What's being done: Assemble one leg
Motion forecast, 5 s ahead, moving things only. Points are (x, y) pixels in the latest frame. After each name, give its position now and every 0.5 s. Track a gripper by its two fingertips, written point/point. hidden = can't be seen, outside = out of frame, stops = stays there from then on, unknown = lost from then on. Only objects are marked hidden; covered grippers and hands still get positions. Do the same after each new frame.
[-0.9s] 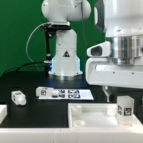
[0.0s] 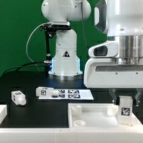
gripper: (120, 105)/(132, 105) (120, 104)/(130, 106) (121, 104)/(127, 107) (111, 103)/(132, 108) (109, 104)/(135, 107) (118, 105)/(142, 103) (123, 104)/(135, 104) (123, 103)/(133, 106) (123, 103)/(129, 106) (115, 105)/(139, 110) (113, 107)/(140, 108)

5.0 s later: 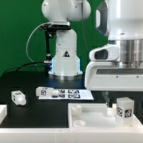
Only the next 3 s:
gripper: (113, 107)/(140, 108) (115, 108)/(137, 108) (120, 107)/(132, 109) (123, 107)/(129, 110) (125, 107)/(127, 110) (125, 106)/(126, 111) (123, 94)/(132, 100)

